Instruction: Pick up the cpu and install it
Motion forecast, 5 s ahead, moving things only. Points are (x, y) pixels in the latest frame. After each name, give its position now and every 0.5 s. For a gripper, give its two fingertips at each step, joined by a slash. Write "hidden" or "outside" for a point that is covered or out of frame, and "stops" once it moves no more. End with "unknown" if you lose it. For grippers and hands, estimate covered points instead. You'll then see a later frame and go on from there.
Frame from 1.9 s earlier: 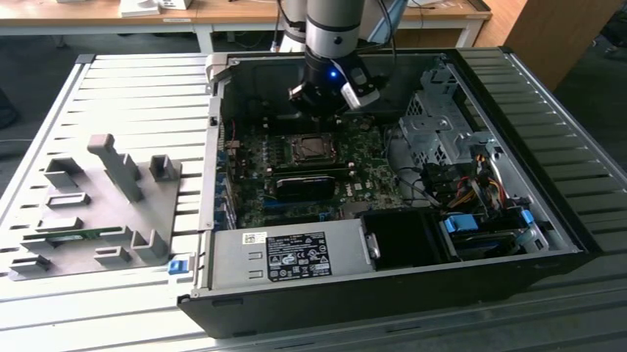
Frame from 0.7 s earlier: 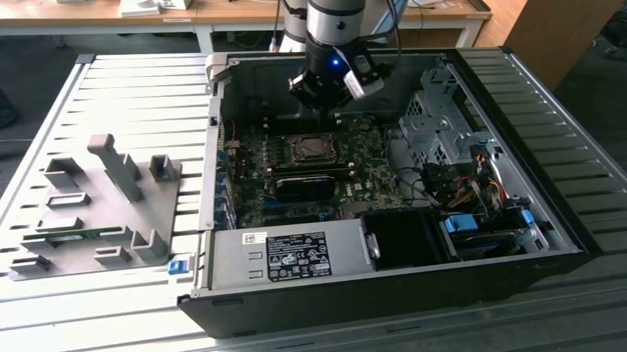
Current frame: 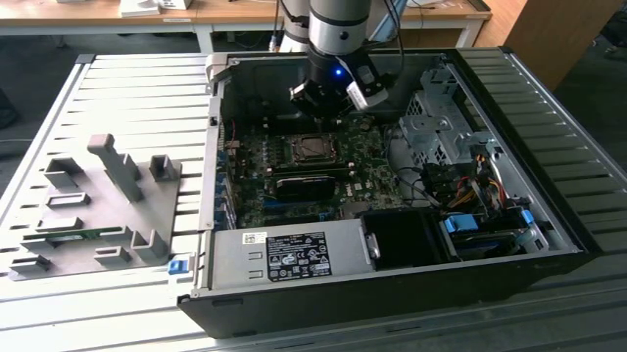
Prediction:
gripper: (325, 133)/(325, 133) (324, 135)/(324, 135) (326, 142)/(325, 142) (326, 144)/(326, 144) (327, 148)/(326, 148) (326, 153)/(326, 153) (318, 155)/(318, 155) (312, 156)/(312, 156) (311, 159)/(310, 159) stops

